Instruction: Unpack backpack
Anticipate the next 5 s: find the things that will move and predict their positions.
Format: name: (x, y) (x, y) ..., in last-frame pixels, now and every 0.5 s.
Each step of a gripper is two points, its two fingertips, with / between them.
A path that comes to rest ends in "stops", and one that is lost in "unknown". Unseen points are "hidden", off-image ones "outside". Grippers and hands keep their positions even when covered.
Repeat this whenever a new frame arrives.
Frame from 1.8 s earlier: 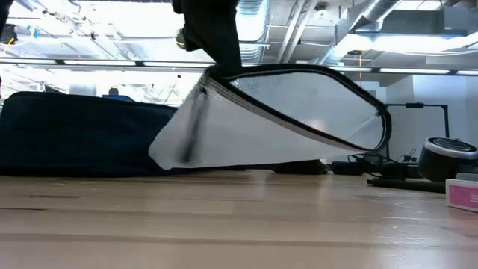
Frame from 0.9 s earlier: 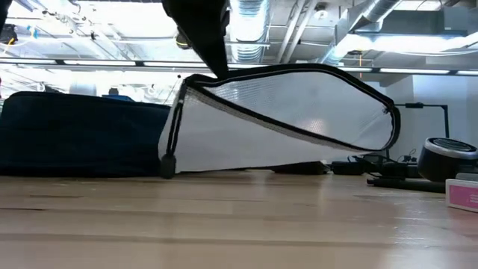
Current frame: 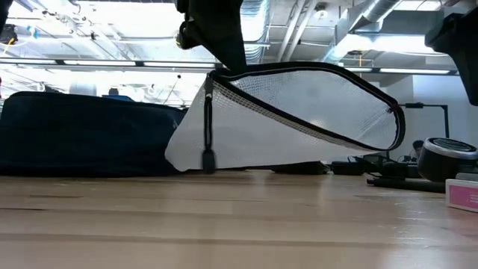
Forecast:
white mesh zipper pouch: (280, 118) (280, 119) (280, 119) (281, 117) (282, 115) (272, 115) (250, 123) (238, 129) (240, 129) stops
small pink and white box: (465, 195) (465, 195) (465, 195) (431, 162) (389, 121) (347, 105) hidden hidden hidden hidden hidden
robot's left gripper: (242, 73)/(242, 73) (242, 73)/(242, 73) (242, 73)/(242, 73) (242, 73)/(242, 73) (257, 66)/(257, 66) (255, 61)/(255, 61) (253, 57)/(253, 57) (253, 57)/(253, 57) (255, 60)/(255, 60) stops
robot's right gripper: outside outside outside outside (428, 40)/(404, 79) (333, 103)/(345, 111) (316, 108)/(339, 114) (405, 93)/(403, 101) (415, 144)/(425, 148) (389, 172)/(398, 173) (378, 179)/(389, 179)

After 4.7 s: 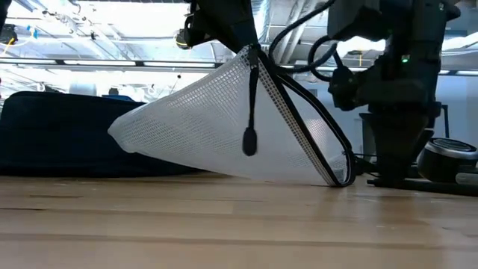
black pen: (415, 185) (413, 185) (411, 185) (398, 175) (369, 150) (341, 125) (276, 101) (256, 146) (258, 158) stops
robot's left gripper: (255, 60)/(255, 60) (253, 62)/(253, 62) (250, 63)/(250, 63) (251, 62)/(251, 62) (252, 61)/(252, 61) (253, 61)/(253, 61) (252, 59)/(252, 59) (251, 60)/(251, 60) (252, 61)/(252, 61) (251, 61)/(251, 61) (247, 54)/(247, 54)
robot's right gripper: (384, 181)/(394, 179) (370, 168)/(382, 171) (373, 197)/(383, 193) (382, 197)/(383, 196) (395, 161)/(395, 161) (295, 104)/(295, 105) (272, 91)/(270, 89) (266, 105)/(254, 93) (371, 105)/(365, 105) (393, 160)/(393, 156) (401, 196)/(402, 190)

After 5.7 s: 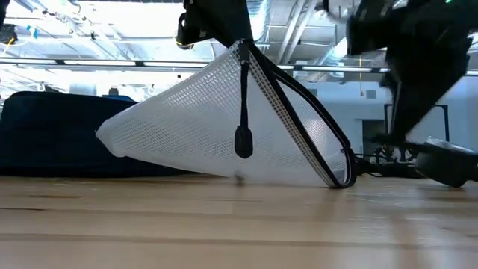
white mesh zipper pouch: (235, 127) (238, 130) (239, 131) (239, 131) (238, 131) (238, 131) (240, 134) (243, 136) stops
black pen: (428, 149) (407, 184) (403, 191) (403, 191) (418, 185) (446, 198) (451, 201) (450, 201) (450, 201) (452, 201) (458, 166)
robot's left gripper: (250, 57)/(250, 57) (252, 60)/(252, 60) (252, 60)/(252, 60) (252, 60)/(252, 60) (250, 59)/(250, 59) (249, 60)/(249, 60) (242, 67)/(242, 67) (244, 76)/(244, 76) (241, 77)/(241, 77) stops
robot's right gripper: (399, 140)/(398, 140) (349, 115)/(349, 115) (356, 138)/(341, 139) (371, 193)/(349, 189) (362, 198)/(359, 198) (356, 83)/(356, 83) outside outside outside outside outside

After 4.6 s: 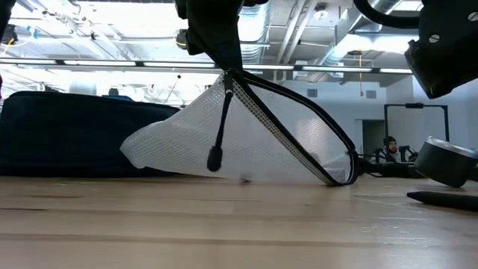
white mesh zipper pouch: (240, 138) (240, 138) (239, 126) (221, 122) (203, 119) (199, 121) (205, 125) (208, 126) (207, 126) (205, 114) (173, 102)
black pen: (453, 201) (459, 157) (393, 117) (349, 101) (305, 85) (307, 109) (341, 159) (354, 179) (346, 178) (285, 126) (267, 108)
robot's left gripper: (238, 77)/(238, 77) (238, 76)/(238, 76) (256, 50)/(256, 50) (255, 39)/(255, 39) (255, 41)/(255, 41) (257, 37)/(257, 37) (252, 52)/(252, 52) (249, 55)/(249, 55) (248, 54)/(248, 54) (264, 32)/(264, 32) (278, 14)/(278, 14)
robot's right gripper: outside outside (405, 123)/(406, 124) (282, 120)/(283, 120) (290, 128)/(291, 129) (254, 114)/(265, 121) (324, 128)/(332, 131) (372, 176)/(363, 172) (372, 194)/(369, 192) (309, 138)/(309, 138) (279, 121)/(275, 118)

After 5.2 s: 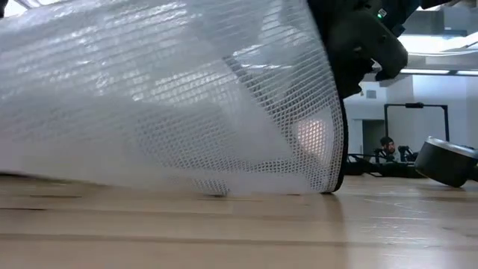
white mesh zipper pouch: (161, 97) (153, 105) (150, 108) (152, 107) (153, 106) (152, 105) (154, 103) (156, 100) (136, 97) (129, 100) (130, 114)
black pen: (260, 101) hidden hidden hidden hidden hidden hidden hidden hidden hidden (243, 121)
dark gray handheld lint remover with silver rim: (457, 164) (457, 164) (457, 164) (457, 164) (457, 164) (445, 144) (397, 121) (324, 132) (252, 131) (212, 144) (169, 154)
robot's left gripper: (252, 34)/(252, 34) (204, 65)/(204, 65) (211, 66)/(211, 66) (228, 56)/(228, 56) (226, 52)/(226, 52) (225, 53)/(225, 53) (225, 52)/(225, 52) (248, 27)/(248, 27) (234, 14)/(234, 14) (232, 27)/(232, 27) (227, 32)/(227, 32)
robot's right gripper: (279, 122)/(276, 119) (388, 105)/(384, 108) outside outside outside outside (429, 105)/(433, 130) (335, 138)/(340, 167) (230, 134)/(245, 162) (222, 109)/(245, 162) (285, 79)/(299, 113)

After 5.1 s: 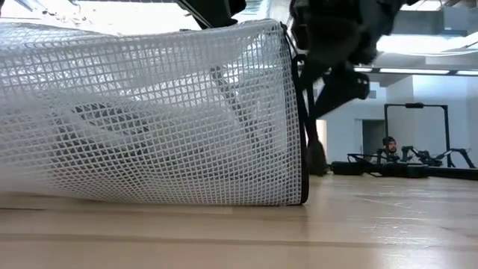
white mesh zipper pouch: (131, 117) (128, 117) (126, 118) (123, 119) (123, 114) (125, 110) (143, 110) (155, 111) (157, 111) (212, 117) (302, 127)
black pen: (243, 121) (243, 120) (241, 120) (240, 119) (239, 117) (242, 114) (254, 112) (259, 111) (257, 111) hidden hidden
dark gray handheld lint remover with silver rim: (161, 155) (157, 155) (142, 157) (130, 159) (125, 159) (128, 160) (159, 161) (177, 161) (177, 161) (212, 162) (273, 164)
robot's left gripper: (227, 32)/(227, 32) (222, 20)/(222, 20) (206, 15)/(206, 15) (216, 25)/(216, 25) (219, 28)/(219, 28) (216, 33)/(216, 33) (238, 15)/(238, 15) (232, 10)/(232, 9) (231, 16)/(231, 16) (219, 22)/(219, 22) outside
robot's right gripper: (300, 95)/(311, 118) (249, 157)/(265, 166) (248, 157)/(266, 168) (266, 158)/(284, 166) (264, 180)/(270, 183) (297, 161)/(297, 161) (333, 78)/(333, 78) (293, 176)/(303, 180) (275, 171)/(277, 173) (299, 104)/(299, 104) (333, 55)/(333, 55)

